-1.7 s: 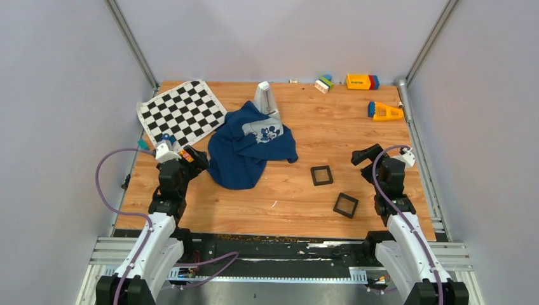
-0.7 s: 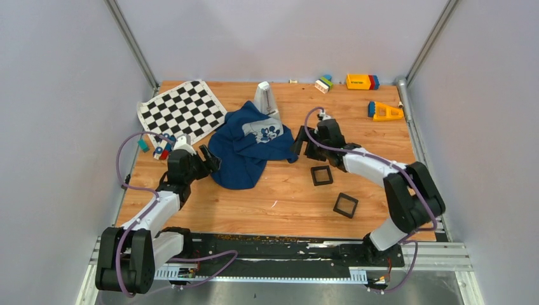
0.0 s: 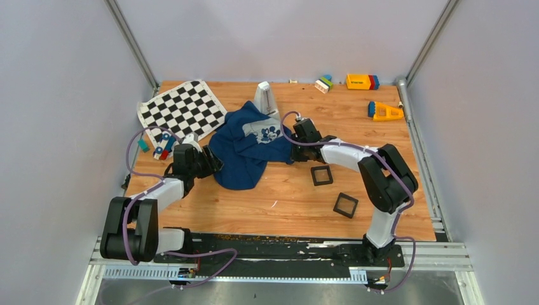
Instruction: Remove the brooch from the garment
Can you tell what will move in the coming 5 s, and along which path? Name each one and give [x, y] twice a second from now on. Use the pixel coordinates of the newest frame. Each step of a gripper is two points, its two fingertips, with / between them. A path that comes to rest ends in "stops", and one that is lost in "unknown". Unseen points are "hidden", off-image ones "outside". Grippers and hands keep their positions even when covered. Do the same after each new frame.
blue cartoon-print shirt: [248, 145] [253, 152] [248, 163] [238, 174] [239, 176] [243, 175] [254, 167] [264, 159] [256, 165] stops
round yellow brooch with white back: hidden hidden hidden [264, 195] [264, 197] [265, 195] [274, 180] [282, 163] [269, 160] [268, 160] hidden
robot's left gripper: [212, 167]/[222, 163] [220, 161]/[220, 161] [200, 159]/[200, 159] [181, 164]/[183, 162] [177, 172]/[191, 159] [192, 173]/[196, 169] [194, 149]/[194, 149] [186, 147]/[186, 147] [188, 159]/[202, 148] [220, 148]/[234, 147] [254, 154]/[264, 158]
robot's right gripper: [292, 158]/[292, 158] [302, 151]/[303, 151] [311, 182]/[312, 182] [293, 197]/[307, 195] [280, 168]/[293, 167] [282, 168]/[282, 168] [300, 120]/[301, 120] [311, 128]/[312, 128] [299, 136]/[313, 139] [288, 160]/[305, 161] [290, 162]/[291, 162]

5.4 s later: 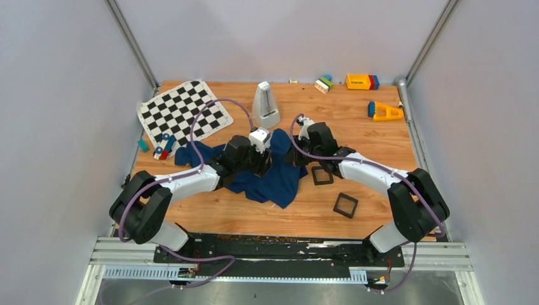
robot's left gripper: [261, 158]/[271, 164] [261, 158]/[274, 165] [263, 161]/[265, 162] [260, 159]/[260, 159] [263, 159]/[263, 159] [269, 167]/[269, 167] stops
robot's right gripper: [283, 160]/[283, 160] [281, 162]/[282, 161] [283, 161]/[283, 161] [284, 161]/[284, 161] [291, 162]/[292, 162] stops

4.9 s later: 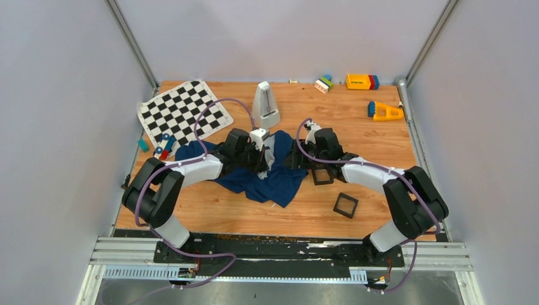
round yellow brooch with white back: [269, 159] [275, 162] [278, 162] [280, 162] [280, 162] [280, 163] [280, 164] [280, 165] [274, 162] [269, 162] [269, 161]
robot's left gripper: [269, 169]/[269, 169] [275, 168]/[275, 168] [277, 167]/[277, 167] [279, 167]/[279, 167] [279, 167]/[279, 167] [279, 167]/[279, 167] [280, 171]/[280, 171] [280, 171]/[280, 171] [271, 165]/[271, 165] [268, 166]/[268, 166] [266, 165]/[266, 165]
robot's right gripper: [282, 163]/[293, 163] [283, 163]/[294, 161] [285, 160]/[293, 159] [284, 161]/[289, 160] [284, 163]/[287, 162] [284, 164]/[286, 163] [282, 165]/[284, 165] [281, 166]/[284, 166] [282, 165]/[286, 164] [273, 168]/[280, 166] [275, 169]/[275, 169]

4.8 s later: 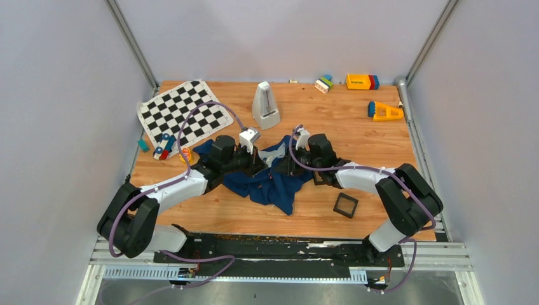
round yellow brooch with white back: [269, 162] [270, 160] [277, 160] [282, 160] [282, 161] [281, 164] [279, 163] stops
robot's left gripper: [268, 166]/[268, 166] [265, 163]/[265, 163] [254, 158]/[254, 158] [257, 155]/[257, 155] [262, 160]/[265, 162] [271, 165]/[275, 167] [275, 165]/[278, 167] [278, 166]/[279, 167] [279, 167]/[279, 167] [265, 165]/[265, 165] [269, 161]/[269, 161]
robot's right gripper: [274, 169]/[276, 169] [278, 166]/[278, 166] [289, 158]/[290, 158] [288, 160]/[293, 160] [288, 164]/[297, 164] [288, 167]/[289, 167] [285, 166]/[286, 166] [283, 167]/[283, 166] [282, 167]/[282, 167] [287, 164]/[287, 164] [284, 165]/[293, 164]

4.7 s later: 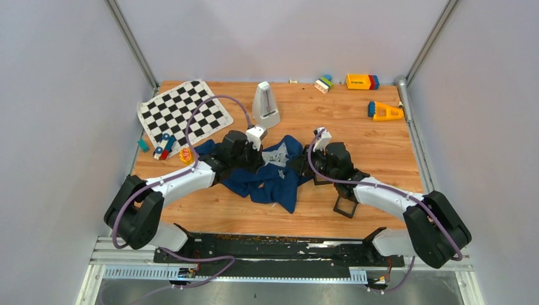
round yellow brooch with white back: [278, 159] [279, 162] [280, 164] [283, 166] [284, 166] [284, 167] stops
robot's left gripper: [264, 163]/[264, 163] [273, 164]/[273, 164] [278, 167]/[278, 167] [281, 170]/[281, 170] [281, 171]/[281, 171] [282, 172]/[282, 172] [282, 174]/[282, 174] stops

